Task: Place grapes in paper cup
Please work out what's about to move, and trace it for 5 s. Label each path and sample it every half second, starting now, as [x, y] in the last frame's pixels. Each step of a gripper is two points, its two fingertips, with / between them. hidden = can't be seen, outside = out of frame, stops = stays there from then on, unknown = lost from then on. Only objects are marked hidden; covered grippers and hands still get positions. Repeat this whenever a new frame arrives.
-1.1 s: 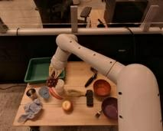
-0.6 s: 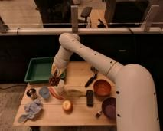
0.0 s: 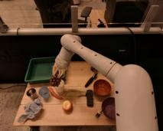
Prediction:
bunch of dark red grapes: [55, 81] [57, 80] [58, 79] [66, 83] [71, 85] stops
white paper cup: [59, 86] [59, 86] [59, 85] [64, 86] [67, 86] stops
robot's right gripper: [58, 79]/[51, 74] [63, 80]/[48, 71] stops

